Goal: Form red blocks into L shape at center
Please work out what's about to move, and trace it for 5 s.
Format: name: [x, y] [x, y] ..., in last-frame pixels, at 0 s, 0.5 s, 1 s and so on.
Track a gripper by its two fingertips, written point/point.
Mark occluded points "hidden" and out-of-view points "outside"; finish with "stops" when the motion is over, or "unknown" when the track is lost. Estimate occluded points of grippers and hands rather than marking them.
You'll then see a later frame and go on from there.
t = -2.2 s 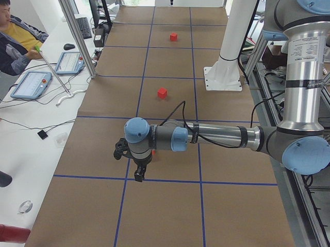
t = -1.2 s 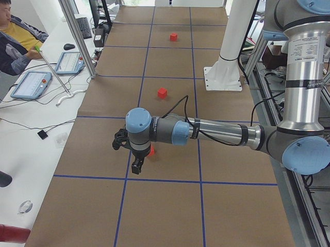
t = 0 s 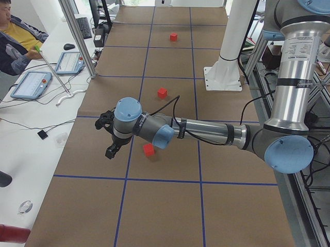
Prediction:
red cube: [174, 37] [174, 37] [174, 37] [174, 37] [174, 37] [173, 37] [172, 37] [167, 44] [161, 54] [158, 64] [158, 72]
robot's left gripper: [112, 156]/[125, 142] [112, 157]/[125, 143] [112, 157]/[125, 143] [112, 156]/[125, 142] [112, 156]/[125, 142] [113, 157]/[125, 143] [114, 158]/[127, 144] [115, 160]/[128, 146] [116, 161]/[128, 147] stops
robot's right gripper: [163, 4]/[161, 1] [161, 12]/[162, 8] [165, 26]/[168, 22] [169, 35]/[172, 30] [171, 37]/[174, 32] [172, 39]/[175, 34] [173, 39]/[175, 36] [168, 43]/[168, 40] [161, 57]/[161, 54] [159, 68]/[159, 64] [159, 76]/[160, 72]

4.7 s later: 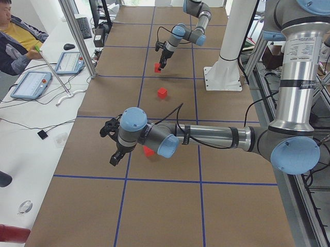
red cube: [157, 68] [159, 74] [160, 75] [161, 75] [161, 76] [161, 76] [161, 76] [161, 76] [161, 76] hidden hidden
robot's left gripper: [116, 162]/[128, 148] [116, 162]/[128, 148] [116, 162]/[128, 148] [116, 162]/[128, 148] [116, 162]/[129, 148] [116, 161]/[128, 147] [120, 138]/[132, 126] [134, 109]/[142, 99] [144, 99]/[151, 90] [155, 93]/[162, 85] [159, 94]/[165, 87]
robot's right gripper: [159, 72]/[159, 68] [160, 77]/[160, 72] [162, 77]/[162, 73] [162, 77]/[162, 73] [162, 78]/[162, 72] [160, 73]/[161, 66] [152, 47]/[154, 41] [146, 22]/[146, 17] [153, 7]/[151, 2] [161, 6]/[158, 2] [161, 6]/[159, 2]

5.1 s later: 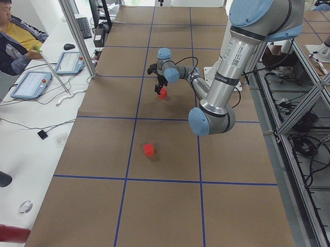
red cube: [162, 93] [162, 93] [162, 93] [162, 91] [161, 87] [158, 82] [154, 76] [151, 73] [152, 73] stops
robot's left gripper: [159, 94]/[165, 87] [159, 95]/[165, 87] [160, 95]/[165, 89] [160, 95]/[165, 90] [160, 90]/[164, 86] [152, 81]/[155, 77] [149, 76]/[150, 71] [153, 74]/[153, 70] stops

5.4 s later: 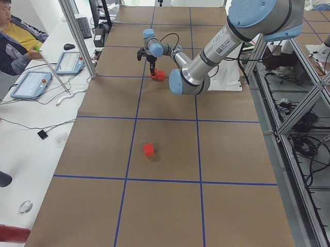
reacher stick with green handle: [58, 78] [47, 68] [42, 63] [47, 70] [52, 76] [56, 80] stops
robot's left gripper: [153, 75]/[154, 71] [153, 76]/[154, 72] [154, 77]/[154, 72] [154, 77]/[155, 72] [154, 77]/[155, 72] [154, 77]/[155, 72] [153, 77]/[154, 73] [153, 77]/[154, 72] [151, 76]/[152, 68] [145, 80]/[148, 72] [136, 108]/[143, 99]
robot's right gripper: [161, 7]/[159, 3] [161, 7]/[159, 2] [161, 7]/[159, 2] [161, 7]/[159, 2] [160, 7]/[159, 2] [160, 7]/[159, 2] [160, 7]/[159, 2] [160, 7]/[159, 2] [160, 7]/[159, 2] [163, 6]/[161, 2] [166, 5]/[165, 0]

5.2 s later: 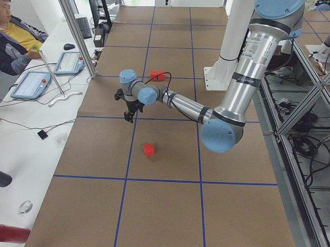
red cube: [149, 150] [149, 150] [149, 150] [149, 150] [149, 150] [149, 150] [148, 147] [147, 144] [144, 136] [138, 114] [146, 94]
robot's left gripper: [132, 123]/[141, 114] [134, 148]/[147, 141] [140, 155]/[154, 149] [138, 152]/[152, 147] [140, 150]/[154, 145] [142, 151]/[156, 145] [143, 151]/[156, 146] [146, 151]/[154, 148] [138, 135]/[146, 132] [133, 107]/[141, 106] [142, 87]/[150, 86]

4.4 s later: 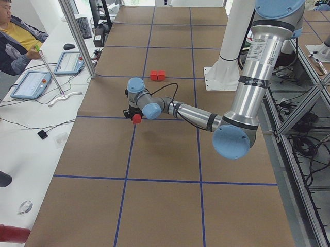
red cube: [137, 118] [144, 98] [152, 79] [151, 77] [151, 77] [152, 78] stops
robot's left gripper: [132, 113]/[140, 112] [141, 89]/[148, 88] [148, 80]/[155, 80] [149, 77]/[156, 77] [148, 78]/[155, 78] [149, 79]/[156, 79] stops

